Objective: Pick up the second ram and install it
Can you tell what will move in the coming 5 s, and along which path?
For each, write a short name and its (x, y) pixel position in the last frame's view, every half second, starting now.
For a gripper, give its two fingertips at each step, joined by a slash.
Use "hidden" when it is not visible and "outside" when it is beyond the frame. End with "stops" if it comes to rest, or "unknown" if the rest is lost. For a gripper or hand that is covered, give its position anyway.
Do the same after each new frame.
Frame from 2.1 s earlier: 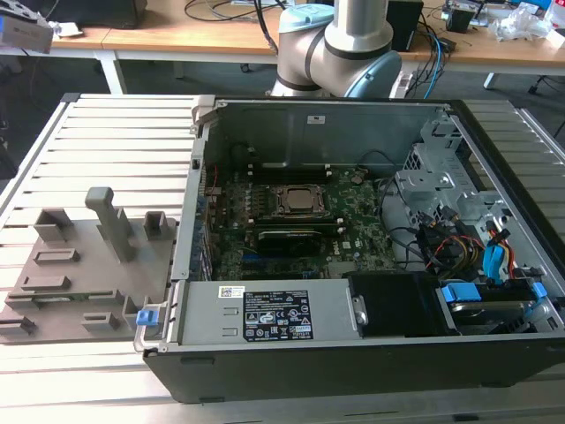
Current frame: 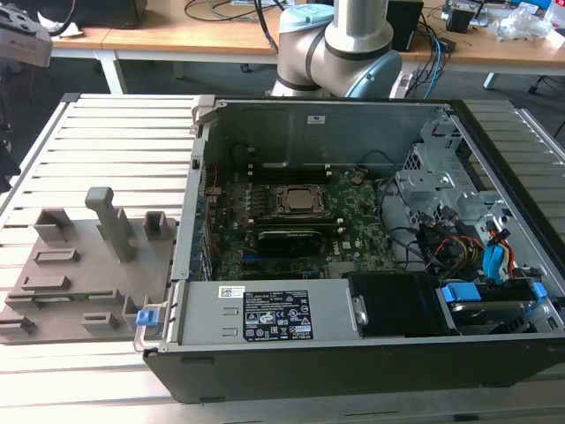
gripper: (19, 189)/(12, 203) (21, 191)/(13, 206) (22, 194)/(14, 209) (23, 197)/(15, 211) (24, 199)/(16, 214) (25, 202)/(17, 216) (25, 203)/(18, 218) (26, 207)/(19, 221) (27, 214)/(19, 228) (26, 223)/(18, 238) (25, 229)/(18, 244)

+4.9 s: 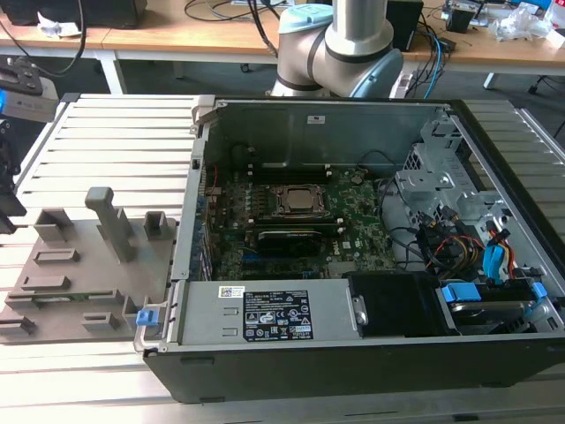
gripper: (25, 228)/(18, 243) (26, 232)/(18, 248) (27, 236)/(20, 251) (29, 239)/(22, 254) (30, 241)/(23, 256) (32, 243)/(25, 258) (34, 245)/(27, 261) (36, 249)/(29, 264) (39, 253)/(32, 268) (41, 258)/(34, 273) (43, 262)/(37, 277)

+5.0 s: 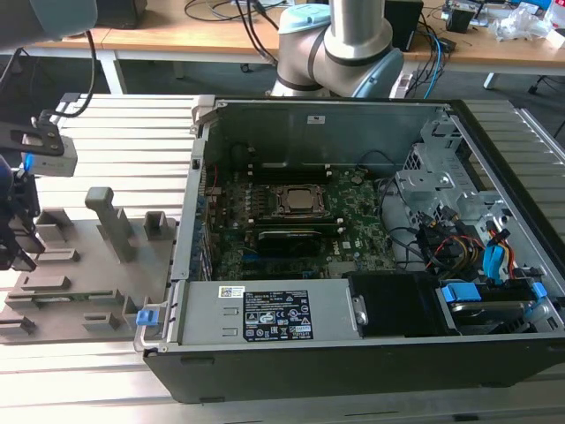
gripper: (43, 262)/(37, 277) (45, 267)/(39, 282) (47, 270)/(41, 286) (49, 274)/(42, 289) (55, 279)/(49, 294) (61, 283)/(55, 297) (68, 291)/(63, 305) (72, 295)/(67, 309) (74, 298)/(69, 312) (72, 304)/(71, 306) (72, 304)/(71, 306)

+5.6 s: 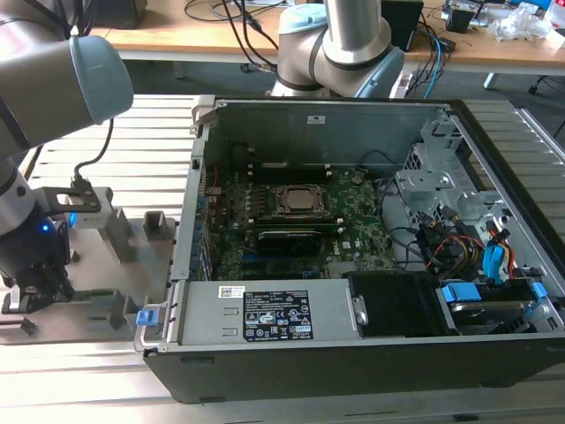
green RAM stick: (63, 297) (61, 294) (60, 293) (60, 292) (59, 292) (59, 291) (58, 290) (57, 289) (55, 287) (54, 286) (52, 283)
gripper: (71, 302)/(70, 305) (68, 299)/(68, 302) (68, 299)/(67, 302) (68, 299)/(67, 301) (67, 298)/(67, 301) (67, 298)/(66, 300) (66, 297)/(65, 300) (66, 296)/(65, 299) (64, 295)/(64, 297) (63, 294)/(63, 296) (61, 291)/(60, 294)

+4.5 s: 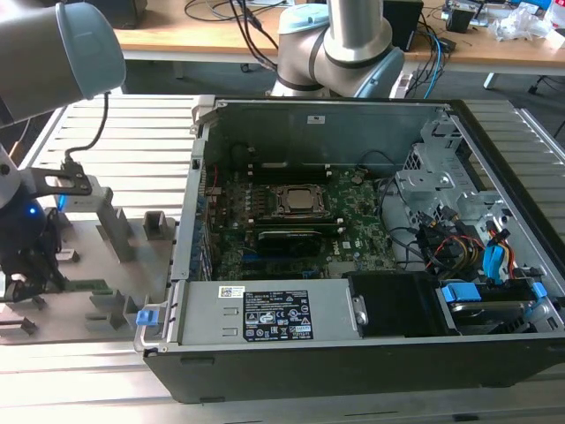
green RAM stick: (54, 286) (52, 283) (51, 281) (49, 279) (47, 277) (44, 274) (42, 271) (39, 266) (36, 262) (33, 258) (30, 254)
gripper: (63, 294)/(63, 296) (61, 291)/(60, 294) (59, 289)/(59, 292) (57, 287)/(56, 290) (55, 285)/(55, 287) (53, 283)/(53, 285) (51, 280)/(50, 283) (48, 276)/(47, 279) (45, 272)/(44, 275) (42, 269)/(41, 272) (38, 264)/(37, 267)

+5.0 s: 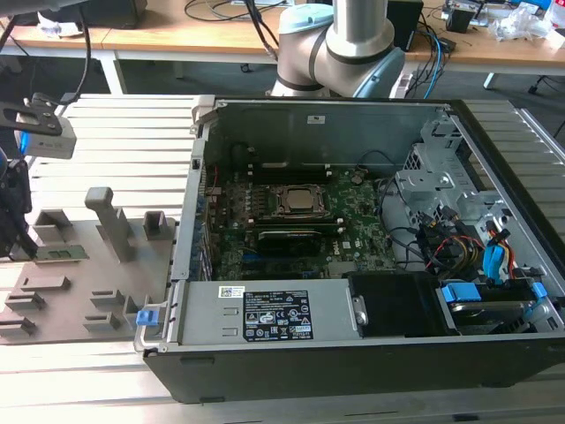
green RAM stick: (30, 254) (26, 249) (21, 242) (16, 235) (12, 229) (8, 224) (4, 215) (2, 204) (3, 192) (4, 179) (5, 166)
gripper: (38, 264)/(37, 267) (33, 259)/(32, 262) (28, 254)/(27, 256) (23, 247)/(22, 250) (18, 241)/(17, 244) (13, 236)/(12, 239) (5, 227)/(4, 229) (9, 218)/(8, 221) (21, 211)/(20, 214) (23, 199)/(22, 201) (11, 177)/(9, 180)

